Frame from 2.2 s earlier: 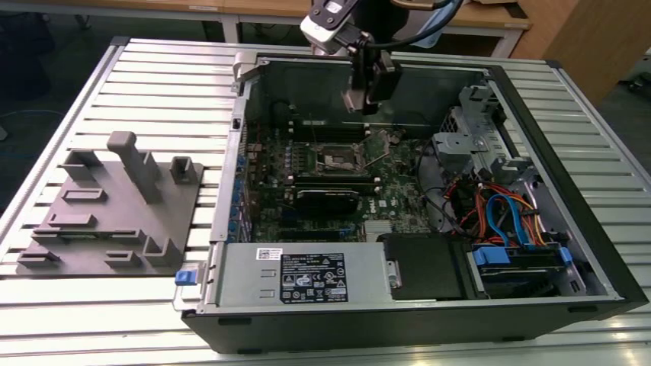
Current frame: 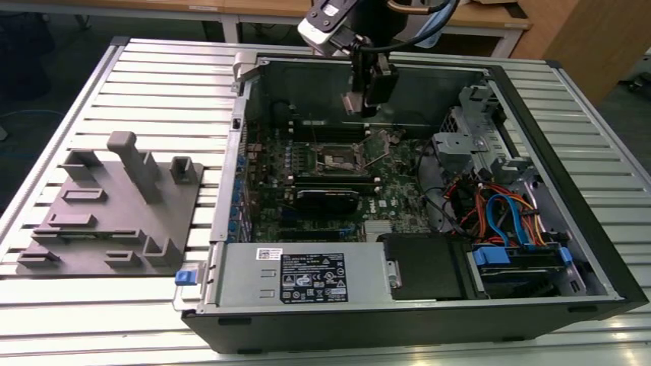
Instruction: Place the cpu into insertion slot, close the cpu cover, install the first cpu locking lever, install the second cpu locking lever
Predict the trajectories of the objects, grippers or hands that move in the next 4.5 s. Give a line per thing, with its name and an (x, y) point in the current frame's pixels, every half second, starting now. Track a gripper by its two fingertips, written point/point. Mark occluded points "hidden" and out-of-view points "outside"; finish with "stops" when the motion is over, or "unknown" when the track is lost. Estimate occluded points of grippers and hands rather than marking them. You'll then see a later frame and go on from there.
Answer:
silver CPU chip: (358, 102) (358, 102) (358, 103) (358, 103) (358, 103) (358, 105) (357, 108) (356, 113) stops
gripper: (364, 125)/(357, 104) (363, 126)/(358, 105) (362, 126)/(358, 106) (362, 126)/(358, 106) (362, 126)/(358, 106) (362, 128)/(358, 108) (361, 132)/(357, 112) (360, 135)/(357, 115) stops

